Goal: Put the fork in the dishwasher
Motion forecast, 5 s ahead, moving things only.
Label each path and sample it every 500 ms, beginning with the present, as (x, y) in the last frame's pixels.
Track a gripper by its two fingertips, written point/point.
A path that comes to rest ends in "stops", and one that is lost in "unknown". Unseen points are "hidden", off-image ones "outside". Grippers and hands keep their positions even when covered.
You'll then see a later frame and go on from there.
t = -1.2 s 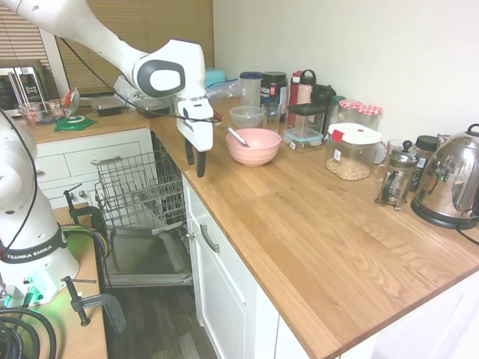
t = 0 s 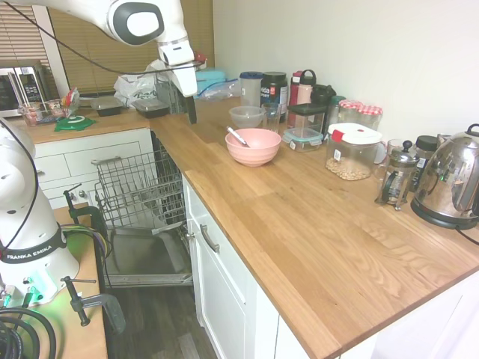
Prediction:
white-handled fork: (242, 141) (242, 141) (242, 141) (242, 141) (242, 141) (242, 141) (240, 140) (240, 137) (221, 120) (174, 109) (148, 120)
gripper: (195, 120)/(189, 110) (222, 112)/(217, 101) (233, 127)/(232, 114) (244, 138)/(245, 126) (241, 144)/(243, 132) (240, 146)/(241, 139) (239, 145)/(240, 143) (240, 142)/(240, 141) (225, 127)/(225, 127) (181, 113)/(181, 112) (145, 120)/(145, 120)

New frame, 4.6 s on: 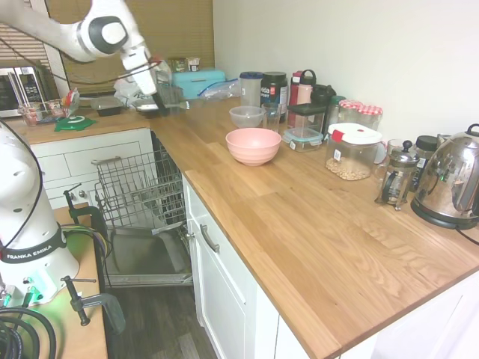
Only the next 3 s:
white-handled fork: (162, 107) (144, 123) (144, 143) (147, 161) (147, 171) (149, 182) (149, 185)
gripper: (171, 112)/(171, 111) (141, 124)/(141, 124) (146, 141)/(146, 141) (150, 165)/(150, 165) (155, 167)/(155, 167) (155, 164)/(155, 164) (151, 159)/(151, 157)

